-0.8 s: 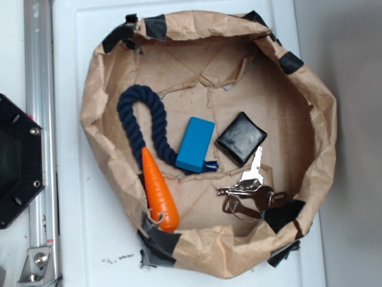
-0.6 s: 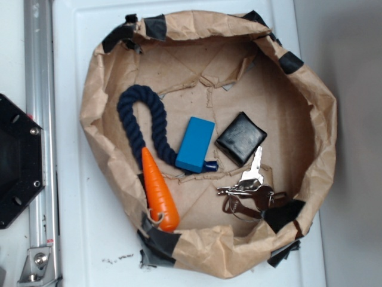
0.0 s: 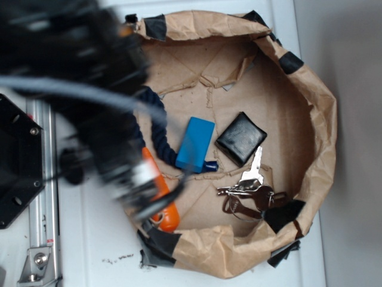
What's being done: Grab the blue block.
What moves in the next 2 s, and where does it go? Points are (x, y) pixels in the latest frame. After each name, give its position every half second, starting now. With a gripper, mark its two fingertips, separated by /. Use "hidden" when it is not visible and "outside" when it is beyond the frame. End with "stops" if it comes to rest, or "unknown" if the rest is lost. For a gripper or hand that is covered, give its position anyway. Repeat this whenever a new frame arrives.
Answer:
blue block: (195, 145) (195, 146) (190, 146) (177, 137) (165, 119)
black square pouch: (241, 139) (241, 139) (243, 136) (247, 131) (247, 131)
black robot gripper: (79, 144)/(134, 127) (136, 139)/(182, 141) (170, 138)/(204, 149) (167, 137)/(189, 144) (160, 117)/(180, 124)

